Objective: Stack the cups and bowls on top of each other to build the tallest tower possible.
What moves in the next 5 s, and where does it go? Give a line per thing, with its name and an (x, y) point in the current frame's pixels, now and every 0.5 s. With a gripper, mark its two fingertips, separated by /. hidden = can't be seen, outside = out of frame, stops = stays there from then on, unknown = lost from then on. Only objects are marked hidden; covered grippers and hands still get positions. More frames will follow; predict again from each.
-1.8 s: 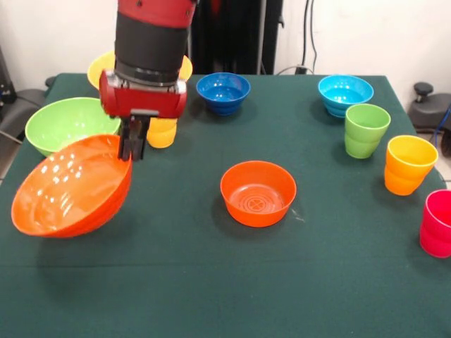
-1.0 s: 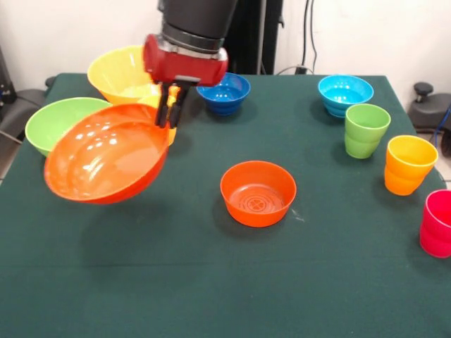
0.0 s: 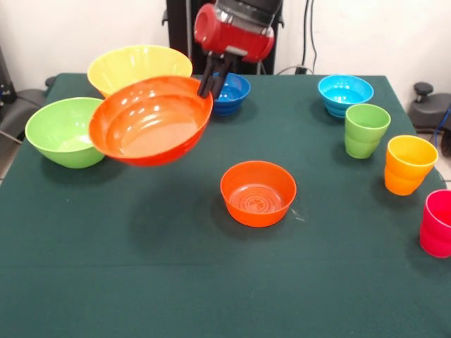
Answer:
large orange bowl: (151, 121) (172, 96) (178, 88) (172, 89) (177, 92) (190, 96) (198, 97) (205, 97) (213, 98) (221, 103) (225, 104)
gripper: (211, 100)/(211, 100) (232, 73)/(232, 73) (246, 68)/(246, 68) (229, 74)/(229, 74) (234, 79)/(234, 79) (247, 83)/(247, 83) (252, 84)/(252, 84) (261, 87)/(261, 87) (267, 87)/(267, 87) (276, 93)/(276, 93) (282, 94)/(282, 94)

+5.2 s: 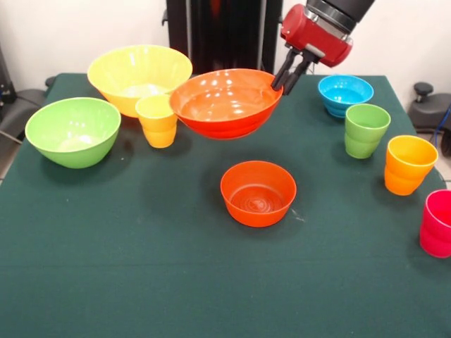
large orange bowl: (226, 104) (221, 99) (224, 101) (230, 115) (233, 135) (241, 150) (257, 160) (265, 159) (258, 154) (251, 150) (247, 148)
gripper: (282, 93)/(282, 93) (278, 89)/(278, 89) (279, 90)/(279, 90) (288, 107)/(288, 107) (291, 124)/(291, 124) (301, 139)/(301, 139) (318, 149)/(318, 149) (327, 150)/(327, 150) (320, 146)/(320, 146) (313, 143)/(313, 143) (309, 141)/(309, 141)

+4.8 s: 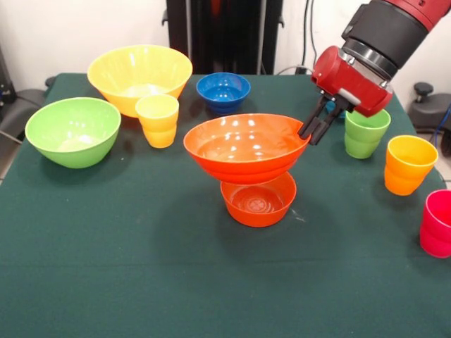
large orange bowl: (247, 149) (246, 147) (246, 146) (247, 147) (247, 147) (247, 147) (248, 147) (251, 148) (254, 148) (257, 149) (258, 149)
gripper: (309, 142)/(309, 142) (308, 140)/(308, 140) (309, 140)/(309, 140) (309, 140)/(309, 140) (309, 140)/(309, 140) (310, 140)/(310, 140) (310, 140)/(310, 140) (314, 141)/(314, 141) (316, 142)/(316, 142) stops

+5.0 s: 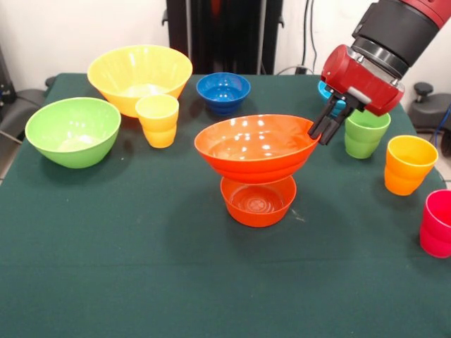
large orange bowl: (258, 149) (258, 149) (258, 149) (260, 149) (261, 149) (263, 149) (265, 148) (274, 148) (281, 153) (284, 155) (275, 145)
gripper: (320, 142)/(320, 142) (320, 141)/(320, 141) (321, 142)/(321, 142) (322, 141)/(322, 141) (323, 141)/(323, 141) (325, 141)/(325, 141) (327, 141)/(327, 141) (335, 139)/(335, 139) (349, 145)/(349, 145) (346, 147)/(346, 147) (340, 142)/(340, 142)

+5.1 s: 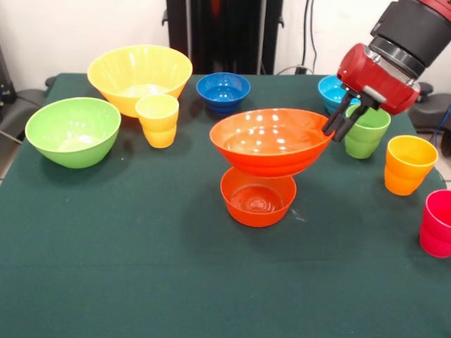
large orange bowl: (272, 142) (256, 132) (252, 137) (241, 142) (232, 146) stops
gripper: (332, 138)/(332, 138) (314, 132)/(314, 132) (309, 137)/(309, 137) (315, 147)/(295, 134) (316, 148)/(294, 133) (317, 148)/(295, 133) (313, 140)/(290, 125) (300, 127)/(276, 113) (291, 129)/(268, 115) (291, 139)/(268, 127) (290, 144)/(266, 132)

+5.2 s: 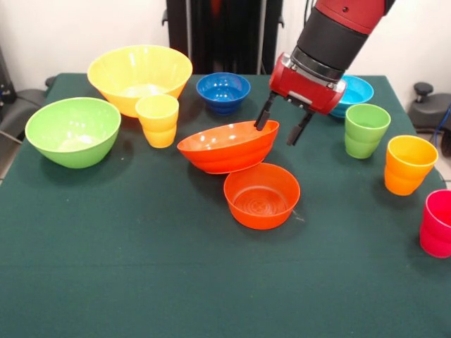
large orange bowl: (230, 146) (230, 146) (230, 146) (227, 148) (218, 155) (222, 152) (236, 150) (252, 150) (256, 155) (254, 160) (254, 161)
gripper: (288, 144)/(264, 132) (280, 141)/(257, 130) (277, 145)/(254, 134) (280, 151)/(263, 144) (273, 150)/(273, 150) (274, 150)/(274, 150) (287, 146)/(287, 146) (310, 150)/(310, 150) (312, 154)/(312, 154) (308, 162)/(308, 162) (312, 164)/(312, 164)

